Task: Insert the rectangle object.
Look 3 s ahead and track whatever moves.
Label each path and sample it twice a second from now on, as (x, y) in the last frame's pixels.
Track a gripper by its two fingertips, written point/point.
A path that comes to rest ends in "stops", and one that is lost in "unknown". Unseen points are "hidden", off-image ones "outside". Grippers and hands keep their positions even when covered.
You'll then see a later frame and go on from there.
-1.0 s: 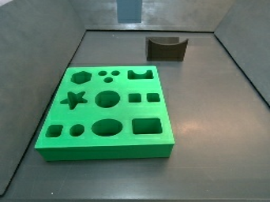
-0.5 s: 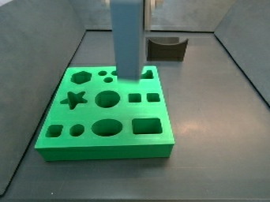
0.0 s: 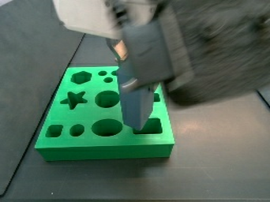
blue rectangular block: (135, 94) (135, 92) (134, 88) (137, 88) (146, 94) (149, 105) (148, 116)
gripper: (152, 84)/(129, 77) (150, 89)/(132, 77) (146, 91)/(136, 75) (143, 91)/(141, 74) (153, 103)/(151, 86) (155, 110)/(153, 93) (155, 119)/(153, 103)

